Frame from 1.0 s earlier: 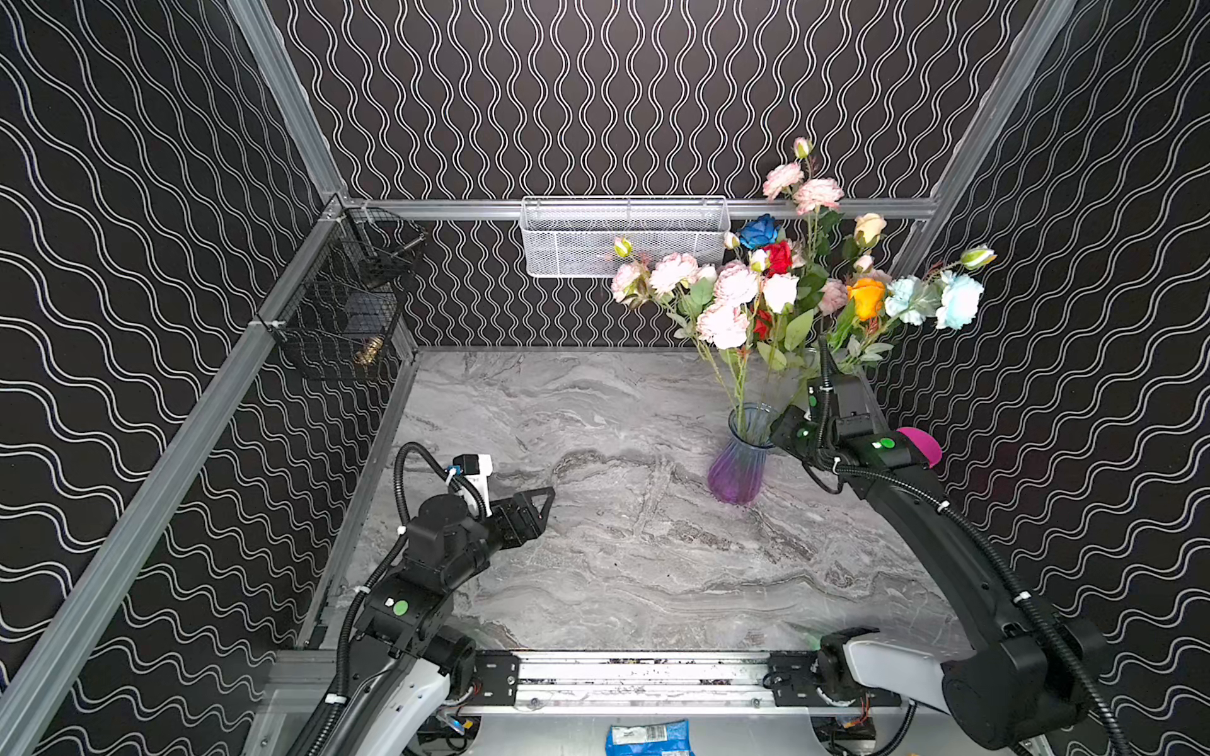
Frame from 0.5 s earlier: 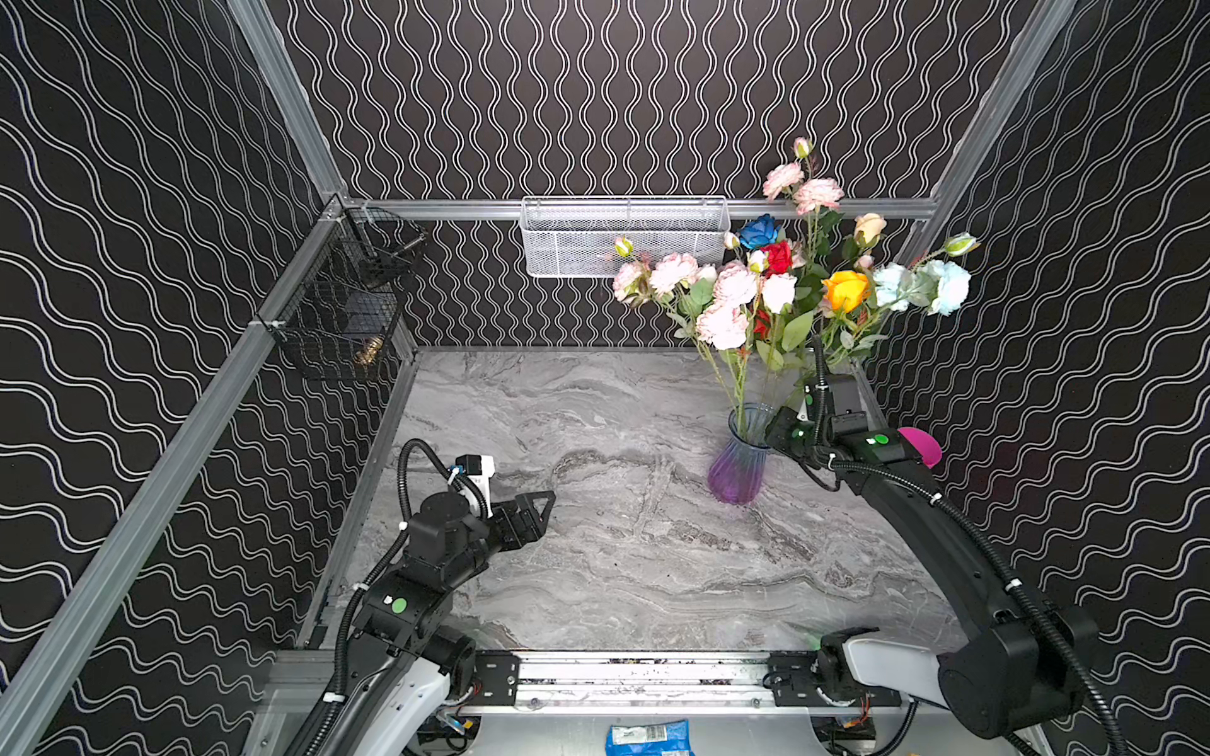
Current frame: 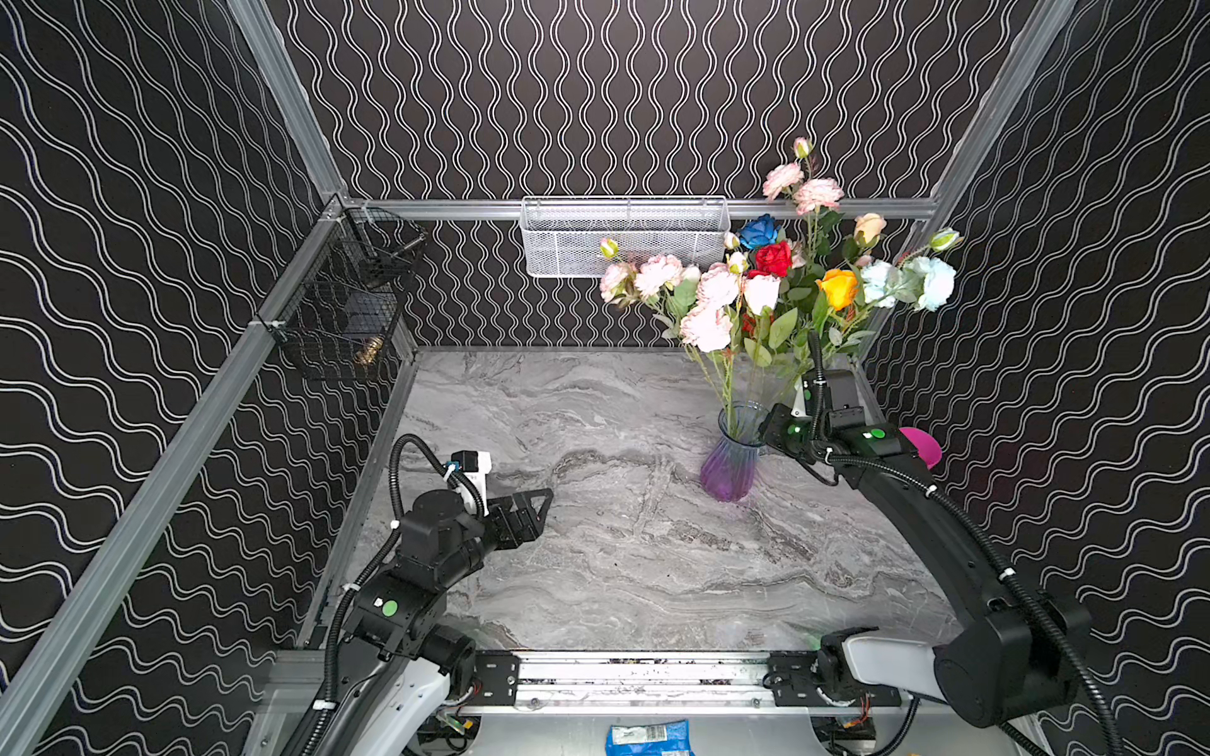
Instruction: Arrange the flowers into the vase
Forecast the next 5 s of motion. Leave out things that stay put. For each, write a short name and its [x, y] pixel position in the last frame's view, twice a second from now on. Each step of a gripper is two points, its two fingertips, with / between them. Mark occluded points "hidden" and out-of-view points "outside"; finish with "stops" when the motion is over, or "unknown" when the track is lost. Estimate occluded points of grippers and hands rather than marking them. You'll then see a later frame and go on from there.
purple and blue glass vase: [732, 454] [712, 452] [692, 450] [663, 447] [633, 444] stops
robot's left gripper: [513, 499]/[550, 491] [512, 498]/[550, 491] [511, 494]/[550, 488] [511, 495]/[550, 489] [509, 493]/[548, 487] [505, 485]/[546, 479] [502, 487]/[544, 482] [486, 478]/[532, 475] [471, 482]/[522, 483] [506, 485]/[551, 483] [473, 462]/[520, 466]
robot's right gripper: [762, 427]/[767, 429] [750, 421]/[755, 423] [715, 420]/[719, 421] [676, 416]/[681, 417] [653, 412]/[657, 413] [655, 399]/[668, 402] [662, 404]/[679, 408] [674, 410]/[697, 415] [720, 433]/[764, 436] [711, 414]/[759, 418] [729, 428]/[779, 423]

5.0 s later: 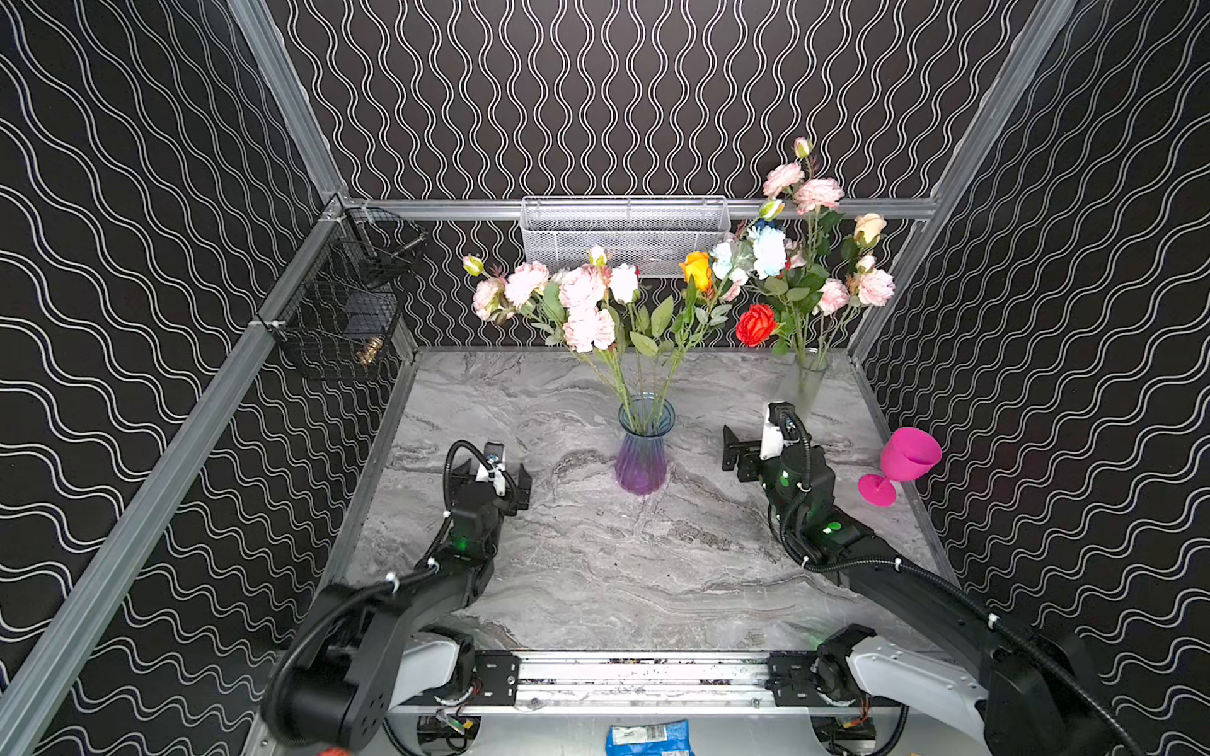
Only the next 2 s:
robot's right gripper: [729, 428]/[779, 423] [778, 462]/[829, 465] [805, 445]/[853, 457] stops

